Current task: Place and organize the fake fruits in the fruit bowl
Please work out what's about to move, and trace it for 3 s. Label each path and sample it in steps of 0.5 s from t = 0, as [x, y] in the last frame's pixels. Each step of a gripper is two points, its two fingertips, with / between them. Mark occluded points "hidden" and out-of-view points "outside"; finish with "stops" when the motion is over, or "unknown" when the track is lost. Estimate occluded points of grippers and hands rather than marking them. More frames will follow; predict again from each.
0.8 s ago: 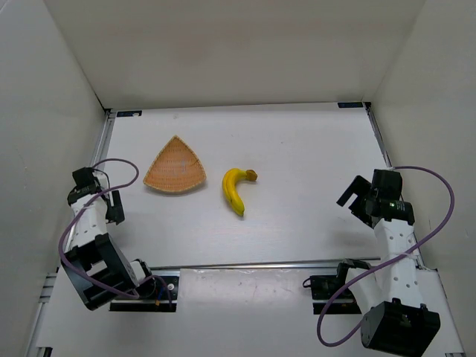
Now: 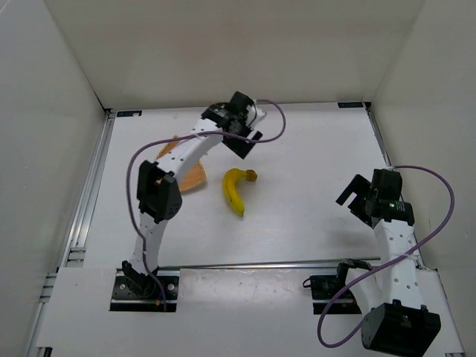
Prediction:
yellow banana bunch: [235, 190] [233, 184] [206, 167] [171, 161] [172, 169] [176, 167] [176, 167]
left gripper: [242, 158]/[225, 144] [237, 184]/[219, 169] [208, 165]/[190, 154] [176, 155]/[152, 148] [150, 161]/[125, 157] [117, 182]/[94, 183] [111, 209]/[89, 211]

